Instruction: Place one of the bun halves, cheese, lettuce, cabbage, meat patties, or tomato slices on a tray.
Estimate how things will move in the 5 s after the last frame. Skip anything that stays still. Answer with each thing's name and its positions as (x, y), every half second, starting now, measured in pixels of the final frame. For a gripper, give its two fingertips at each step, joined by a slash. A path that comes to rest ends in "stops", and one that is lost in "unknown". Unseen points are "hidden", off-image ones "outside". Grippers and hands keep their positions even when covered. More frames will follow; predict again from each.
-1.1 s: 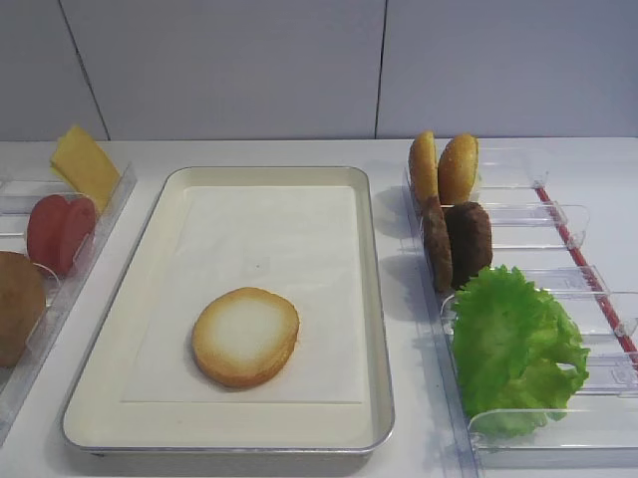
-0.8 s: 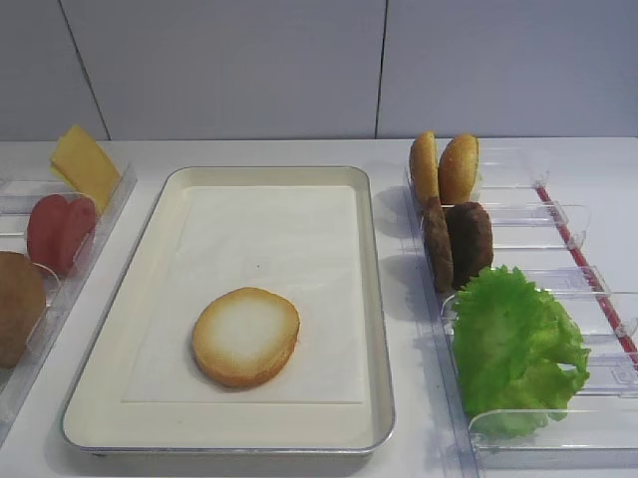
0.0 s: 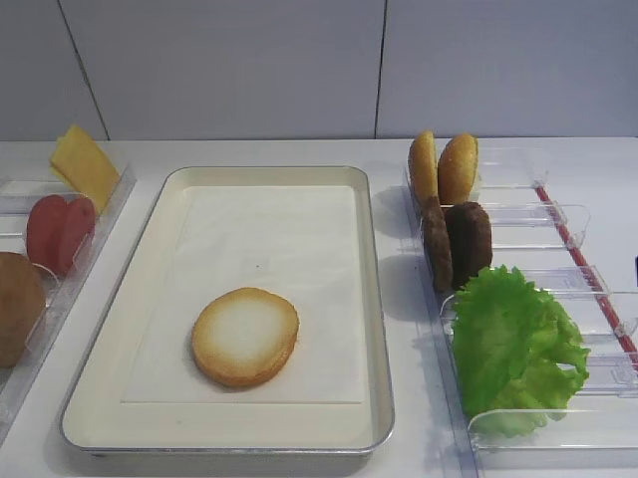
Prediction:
green lettuce leaf: (495, 344) (495, 348) (491, 335) (402, 312) (214, 307) (206, 328) (232, 335) (239, 331) (244, 330) stops
robot's right gripper: outside (505, 317)/(567, 324) (482, 314)/(500, 316) (374, 247)/(378, 248) (188, 271)/(192, 271) (222, 302)/(226, 302) (249, 305)/(252, 304) (248, 303)/(269, 299) (283, 262)/(335, 240) (330, 159)/(374, 149) (549, 55)/(609, 46)

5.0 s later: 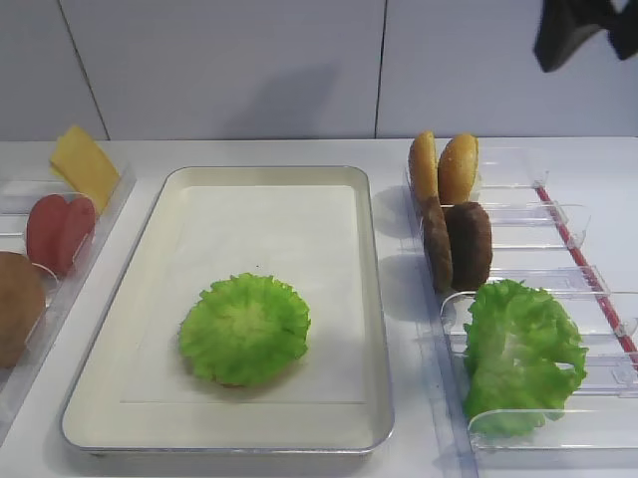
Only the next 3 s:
robot's right gripper: (549, 55)/(609, 46) outside outside stops

